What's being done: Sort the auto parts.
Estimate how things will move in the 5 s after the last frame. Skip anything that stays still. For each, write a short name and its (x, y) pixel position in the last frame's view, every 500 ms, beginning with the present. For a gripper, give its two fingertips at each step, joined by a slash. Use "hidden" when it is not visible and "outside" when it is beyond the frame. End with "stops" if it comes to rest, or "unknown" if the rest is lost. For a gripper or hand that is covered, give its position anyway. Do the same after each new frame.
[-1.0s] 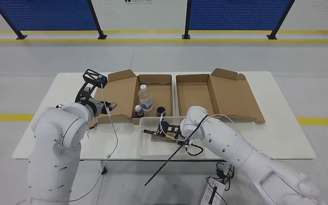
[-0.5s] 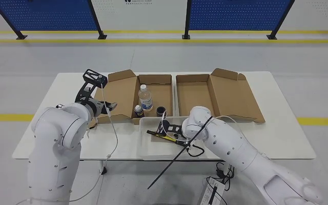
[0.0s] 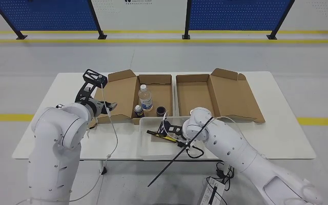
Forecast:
hammer with yellow and black handle: (166, 137) (166, 137) (165, 138) (162, 137) (161, 136) (158, 133) (157, 128) (156, 119) (156, 114) (164, 107) (185, 93)
robot's right gripper: (176, 147)/(180, 136) (178, 148)/(182, 136) (177, 146)/(179, 139) (175, 144)/(177, 138) (173, 142)/(175, 137) (171, 142)/(173, 136) (170, 139)/(172, 133) (167, 132)/(170, 127) (167, 128)/(170, 124) (168, 125)/(171, 121) (187, 106)/(191, 103)

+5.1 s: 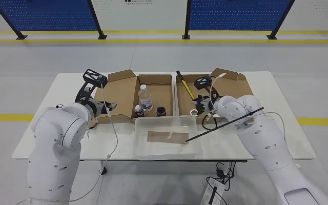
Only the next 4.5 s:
hammer with yellow and black handle: (189, 90) (192, 92) (196, 94) (199, 96) (199, 98) (198, 102) stops
robot's right gripper: (192, 104)/(197, 101) (206, 100)/(211, 98) (201, 103)/(206, 102) (200, 106)/(205, 105) (200, 110)/(205, 109) (196, 110)/(207, 109) (189, 92)/(212, 90) (199, 84)/(224, 85) (207, 97)/(232, 96) (207, 97)/(232, 96)

